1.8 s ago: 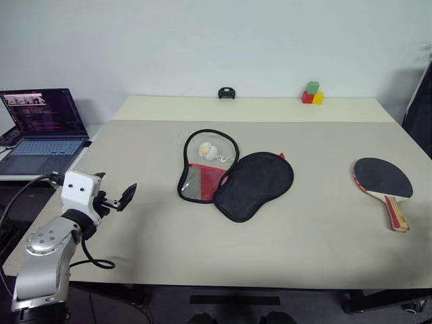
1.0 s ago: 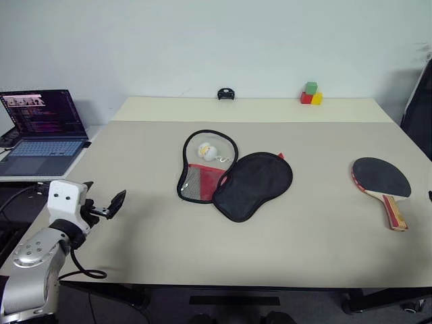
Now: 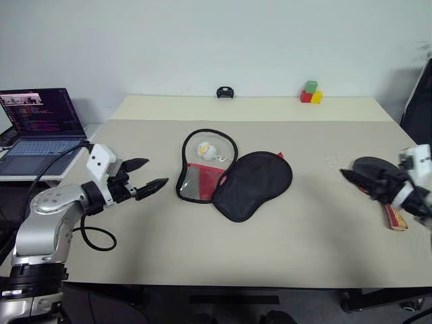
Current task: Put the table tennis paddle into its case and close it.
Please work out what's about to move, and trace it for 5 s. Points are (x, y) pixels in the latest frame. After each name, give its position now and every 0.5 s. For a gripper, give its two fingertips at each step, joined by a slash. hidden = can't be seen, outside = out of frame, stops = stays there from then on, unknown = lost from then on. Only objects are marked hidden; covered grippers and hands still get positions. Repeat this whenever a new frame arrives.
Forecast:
black and red paddle case: (232, 176) (232, 176) (231, 176) (230, 175) (228, 174) (228, 173) (229, 173) (233, 173) (247, 176) (261, 173) (265, 174)
white plush duck keychain: (207, 151) (207, 151) (205, 151) (204, 151) (203, 151) (203, 150) (203, 149) (203, 150) (211, 152) (221, 154) (226, 154)
left gripper: (149, 160)/(169, 179) (173, 159)/(187, 182) (176, 159)/(190, 182) (180, 163)/(191, 187) (183, 168)/(192, 193) (185, 171)/(192, 196) (188, 173)/(195, 199) (198, 177)/(205, 205) (215, 174)/(221, 202) (223, 173)/(229, 202) (225, 174)/(232, 202)
right gripper: (340, 169)/(354, 168) (285, 207)/(295, 198) (265, 203)/(281, 198) (258, 204)/(274, 199) (252, 205)/(267, 199) (241, 204)/(257, 199) (239, 203)/(251, 199) (255, 203)/(259, 200) (282, 196)/(285, 193) (301, 190)/(304, 187) (302, 188)/(305, 184)

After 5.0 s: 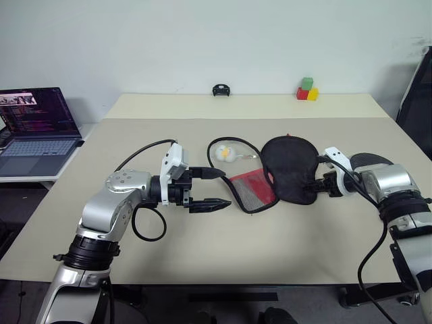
table tennis paddle: (378, 182) (378, 182) (378, 182) (376, 182) (372, 182) (367, 181) (349, 167) (322, 150) (297, 155) (290, 162) (290, 164)
left gripper: (225, 174)/(232, 202) (227, 174)/(233, 202) (235, 168)/(242, 196) (240, 167)/(245, 196) (241, 167)/(246, 197) (237, 167)/(242, 197) (227, 165)/(234, 193) (217, 163)/(226, 189) stops
right gripper: (302, 188)/(305, 184) (310, 175)/(315, 172) (345, 179)/(359, 172) (362, 193)/(381, 186) (363, 198)/(382, 192) (364, 197)/(377, 193) (350, 185)/(361, 182) (322, 170)/(333, 167) (296, 174)/(307, 171) (287, 179)/(298, 176) (284, 179)/(298, 175)

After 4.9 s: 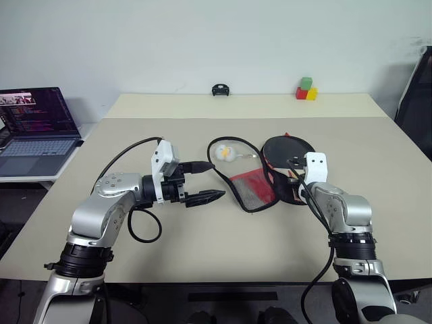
black and red paddle case: (264, 173) (264, 173) (264, 173) (264, 173) (266, 173) (276, 170) (290, 167) (297, 169) (295, 169) (291, 169) (287, 168)
left gripper: (215, 165)/(225, 192) (215, 166)/(225, 193) (210, 166)/(221, 191) (199, 167)/(214, 187) (194, 167)/(210, 182) (225, 157)/(240, 173) (262, 147)/(280, 162) (272, 138)/(290, 154) (250, 139)/(265, 161) (232, 142)/(246, 167) (227, 143)/(241, 167)
right gripper: (286, 180)/(298, 176) (280, 175)/(298, 172) (277, 167)/(302, 163) (288, 166)/(308, 155) (298, 165)/(312, 148) (304, 167)/(319, 150) (311, 168)/(328, 151) (309, 174)/(328, 162) (305, 176)/(325, 170) (302, 175)/(321, 172) (295, 176)/(309, 174)

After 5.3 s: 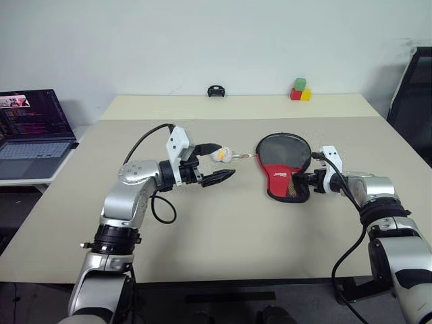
table tennis paddle: (285, 164) (273, 180) (260, 199) (252, 214) (253, 218) stops
black and red paddle case: (284, 167) (273, 184) (260, 206) (252, 222) (253, 226) stops
white plush duck keychain: (222, 155) (222, 159) (222, 164) (223, 169) (222, 172) (225, 173) stops
left gripper: (222, 146)/(236, 171) (215, 173)/(224, 200) (210, 200)/(215, 230) (207, 216)/(210, 249) (208, 216)/(211, 249) (207, 211)/(212, 242) (202, 196)/(212, 222) (192, 178)/(208, 198) (200, 162)/(217, 177) (213, 167)/(228, 181) (219, 170)/(231, 180)
right gripper: (292, 176)/(300, 174) (280, 194)/(286, 191) (267, 216)/(273, 213) (259, 232)/(264, 229) (261, 237)/(265, 233) (262, 226)/(271, 218) (255, 201)/(270, 187) (234, 213)/(248, 194) (237, 205)/(255, 191) (236, 205)/(255, 192) (240, 207)/(259, 194)

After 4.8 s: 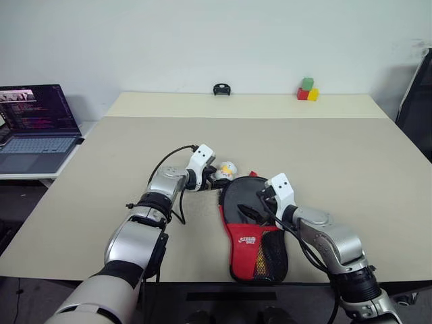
white plush duck keychain: (226, 172) (227, 173) (232, 171) (236, 169) (248, 162) hidden (268, 176) (261, 173) (262, 172) (267, 170) (267, 169)
left gripper: (217, 169)/(231, 182) (222, 171)/(230, 178) (227, 170)/(234, 178) (232, 166)/(239, 175) (246, 158)/(252, 166) (262, 161)/(267, 168) (266, 168)/(274, 176) (251, 156)/(263, 165) (231, 161)/(239, 176) (240, 178)/(247, 197) (251, 188)/(258, 212)
right gripper: (237, 205)/(257, 193) (244, 211)/(263, 196) (242, 216)/(260, 200) (242, 219)/(261, 204) (241, 225)/(261, 210) (241, 228)/(261, 215) (239, 229)/(259, 217) (237, 228)/(257, 216) (242, 229)/(260, 215) (261, 200)/(279, 189) (276, 195)/(294, 185)

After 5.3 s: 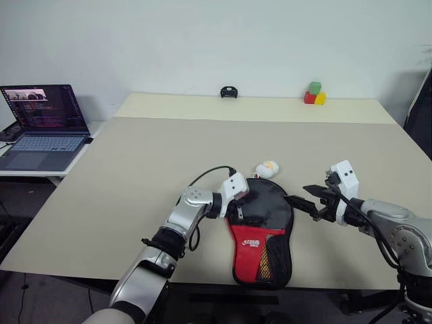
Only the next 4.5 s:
white plush duck keychain: (267, 169) (265, 169) (263, 169) (262, 169) (264, 168) (277, 172) (296, 180) (314, 204) (322, 236) (329, 257)
left gripper: (257, 194)/(264, 220) (260, 198)/(268, 225) (258, 198)/(266, 225) (257, 198)/(265, 224) (257, 197)/(265, 224) (259, 198)/(267, 224) (261, 199)/(269, 225) (263, 200)/(270, 226) (266, 202)/(273, 228) (268, 204)/(275, 229)
right gripper: (283, 197)/(302, 187) (275, 160)/(295, 155) (256, 160)/(276, 156) (250, 168)/(268, 163) (255, 168)/(268, 162) (268, 172)/(280, 166) (288, 180)/(298, 174) (306, 203)/(316, 197) (314, 236)/(323, 228) (321, 257)/(329, 247)

